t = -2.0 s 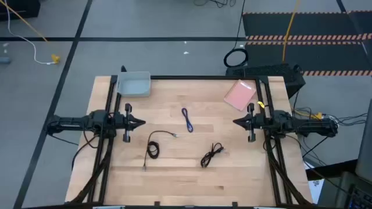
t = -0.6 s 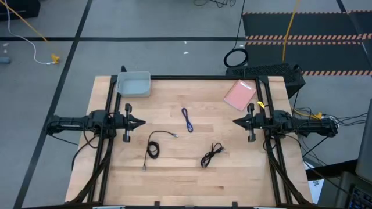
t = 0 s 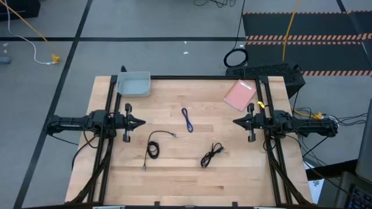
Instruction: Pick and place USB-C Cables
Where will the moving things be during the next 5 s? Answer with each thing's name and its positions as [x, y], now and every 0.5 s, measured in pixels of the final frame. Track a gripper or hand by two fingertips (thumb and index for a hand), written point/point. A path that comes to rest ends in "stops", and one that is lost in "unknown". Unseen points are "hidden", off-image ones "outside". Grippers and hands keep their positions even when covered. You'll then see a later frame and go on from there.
bundled black cable: [212, 155] [212, 155] [212, 155] [212, 155] [212, 155] [212, 155] [212, 155] [208, 151] [204, 142] [202, 123] [202, 116]
robot's left gripper: [146, 122]/[146, 123] [146, 122]/[146, 123] [146, 122]/[146, 123] [146, 122]/[146, 123] [146, 122]/[146, 123] [146, 122]/[146, 123] [146, 122]/[146, 123] [145, 122]/[145, 122] [145, 117]/[145, 118] [155, 112]/[155, 115] [174, 104]/[176, 114]
robot's right gripper: [233, 122]/[233, 122] [235, 118]/[235, 118] [231, 118]/[231, 118] [225, 132]/[225, 132] [222, 148]/[221, 142] [218, 154]/[218, 145] [218, 154]/[217, 148] [216, 152]/[216, 151] [213, 144]/[213, 142] [210, 122]/[210, 120] [211, 106]/[212, 104]

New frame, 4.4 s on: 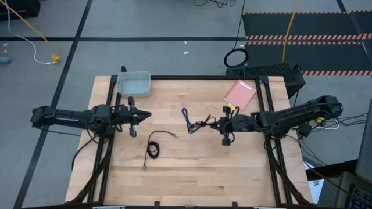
bundled black cable: [202, 124] [202, 117] [203, 110] [203, 103] [203, 103] [203, 103] [204, 104] [204, 105] [193, 98] [167, 86] [143, 79]
robot's left gripper: [152, 113]/[152, 115] [170, 104]/[172, 115] [190, 104]/[193, 114] [194, 99]/[197, 108] [192, 98]/[195, 107] [194, 99]/[196, 108] [194, 101]/[195, 105] [195, 102]/[195, 104] [188, 100]/[188, 101] [158, 84]/[159, 85] [134, 78]/[135, 79]
robot's right gripper: [210, 126]/[210, 124] [211, 107]/[212, 105] [211, 106]/[212, 105] [211, 106]/[212, 105] [211, 106]/[212, 105] [211, 106]/[212, 105] [211, 107]/[212, 104] [209, 111]/[212, 104] [213, 115]/[216, 106] [218, 116]/[221, 107] [218, 109]/[221, 101]

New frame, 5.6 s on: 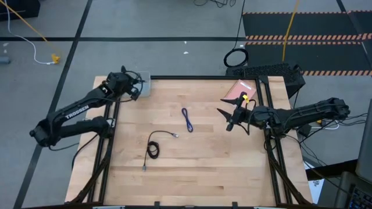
robot's left gripper: [130, 81]/[131, 82] [133, 82]/[134, 83] [132, 80]/[135, 83] [141, 84]/[145, 87] [153, 114]/[155, 117] [152, 137]/[154, 143] [147, 135]/[152, 144] [149, 135]/[153, 144] [150, 136]/[154, 145] [151, 137]/[154, 146] [152, 140]/[154, 145]
robot's right gripper: [218, 108]/[221, 99] [218, 108]/[221, 99] [218, 108]/[221, 99] [218, 108]/[221, 99] [216, 111]/[219, 103] [216, 118]/[218, 109] [216, 120]/[217, 111] stops

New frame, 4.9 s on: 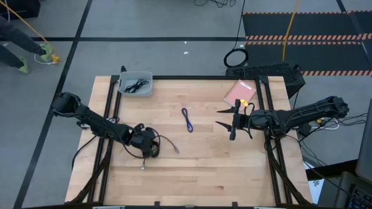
coiled black cable with silver plugs: [155, 149] [155, 150] [153, 134] [151, 118] [141, 93] [137, 82] [139, 82] [140, 83] stops
human hand: outside outside outside outside outside outside [119, 208]/[115, 199] [124, 207]/[122, 195] [127, 205]/[126, 192] [128, 205]/[128, 189] [127, 206]/[126, 192]
robot's left gripper: [152, 140]/[154, 145] [155, 141]/[155, 142] [160, 133]/[160, 134] [151, 107]/[151, 108] [138, 81]/[138, 82] [132, 67]/[132, 68] [140, 71]/[139, 72] [144, 75]/[143, 76] [146, 78]/[145, 79] stops

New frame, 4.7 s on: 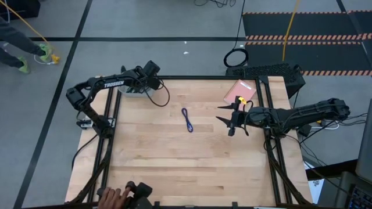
human hand: [128, 204]/[128, 188] [125, 206]/[124, 195] [122, 208]/[120, 203] outside outside outside outside outside outside outside outside
robot's left gripper: [150, 74]/[147, 78] [147, 75]/[145, 81] [148, 71]/[147, 78] [154, 87]/[159, 94] [174, 100]/[177, 108] [177, 110]/[180, 118] [173, 115]/[176, 124] [174, 115]/[177, 123] [174, 115]/[177, 123] [175, 115]/[178, 123] [178, 114]/[181, 123]
robot's right gripper: [216, 116]/[218, 107] [216, 116]/[218, 107] [216, 116]/[218, 107] [216, 116]/[218, 107] [213, 118]/[215, 110] [196, 123]/[199, 116] [185, 124]/[188, 117] [185, 123]/[189, 115] [187, 128]/[188, 122] stops

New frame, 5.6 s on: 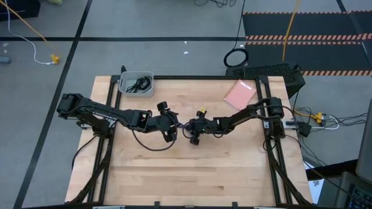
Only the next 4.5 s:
blue-purple cable: [184, 126] [186, 124] [190, 124] [191, 125] [192, 125] [192, 125] [192, 125] [191, 124] [181, 114] [167, 101]
robot's left gripper: [178, 114]/[181, 123] [178, 114]/[181, 123] [179, 116]/[181, 124] [188, 117]/[190, 129] [190, 121]/[191, 132] [190, 121]/[190, 128] [190, 122]/[190, 126] [190, 123]/[190, 125] [185, 122]/[185, 124] [163, 105]/[163, 106]
robot's right gripper: [187, 127]/[188, 125] [191, 126]/[191, 124] [194, 124]/[194, 122] [193, 125]/[194, 124] [193, 125]/[194, 124] [193, 125]/[194, 124] [193, 125]/[193, 124] [193, 126]/[193, 123] [201, 126]/[202, 118] [213, 123]/[214, 116]

